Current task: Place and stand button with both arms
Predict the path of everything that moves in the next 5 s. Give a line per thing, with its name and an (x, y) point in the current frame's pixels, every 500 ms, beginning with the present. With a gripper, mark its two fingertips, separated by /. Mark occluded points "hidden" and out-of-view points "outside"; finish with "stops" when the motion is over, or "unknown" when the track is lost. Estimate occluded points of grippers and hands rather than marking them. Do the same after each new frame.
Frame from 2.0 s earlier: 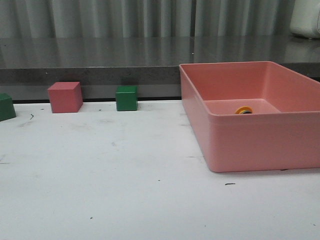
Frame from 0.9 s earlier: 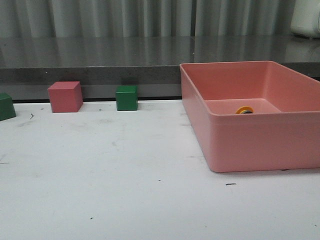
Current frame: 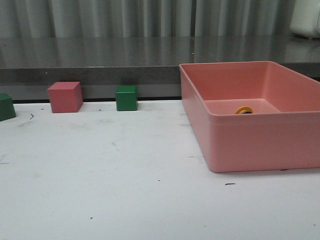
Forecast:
robot's right gripper: outside outside outside outside outside outside (282, 54)/(319, 52) (251, 86)/(284, 83) (234, 106)/(265, 104) (237, 122)/(268, 121) (245, 126)/(262, 125)

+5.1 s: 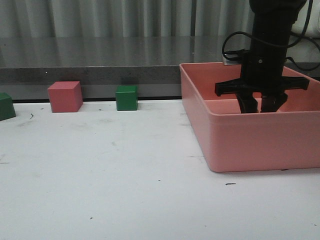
yellow-capped push button: hidden (264, 97) (194, 103) (124, 108) (98, 129) (95, 147) (95, 156) (95, 157) stops
robot's right gripper: (246, 126)/(262, 125) (251, 101)/(267, 101) (198, 56)/(214, 54) (107, 95)/(127, 94) (80, 127)/(101, 128) (84, 146)/(104, 147) (85, 147)/(109, 149) (103, 83)/(127, 79) (200, 25)/(223, 20) outside outside

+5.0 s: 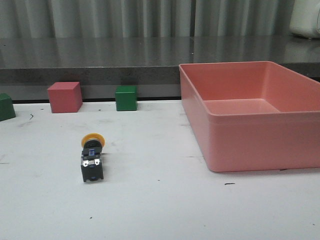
yellow-capped push button: (93, 157) (93, 157) (93, 157) (93, 157) (93, 157) (93, 157) (93, 157) (93, 157) (93, 151) (93, 139) (69, 90)
robot's left gripper: outside outside outside outside (36, 82)/(75, 81) (75, 126)/(111, 125) (74, 147)/(110, 147) (79, 159)/(114, 157) (85, 159)/(105, 158) (90, 138)/(108, 137) (72, 82)/(90, 84)

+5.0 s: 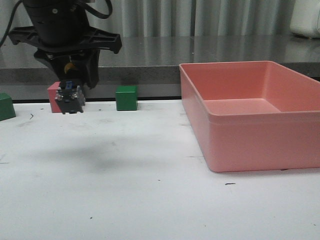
yellow-capped push button: (70, 90) (48, 96) (37, 101) (34, 95) (47, 94) (47, 108) (47, 122) (48, 135) stops
robot's left gripper: (73, 83)/(91, 85) (52, 85)/(70, 87) (47, 87)/(63, 89) (45, 76)/(60, 78) (64, 76)/(78, 80) (73, 95)/(87, 99) (56, 107)/(71, 110) (56, 118)/(71, 122) (55, 117)/(73, 122) (49, 114)/(73, 120) (10, 99)/(38, 102)

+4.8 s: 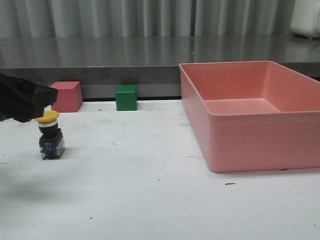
robot's left gripper: (32, 98)/(58, 104) outside/(0, 96) outside outside outside outside outside outside stops

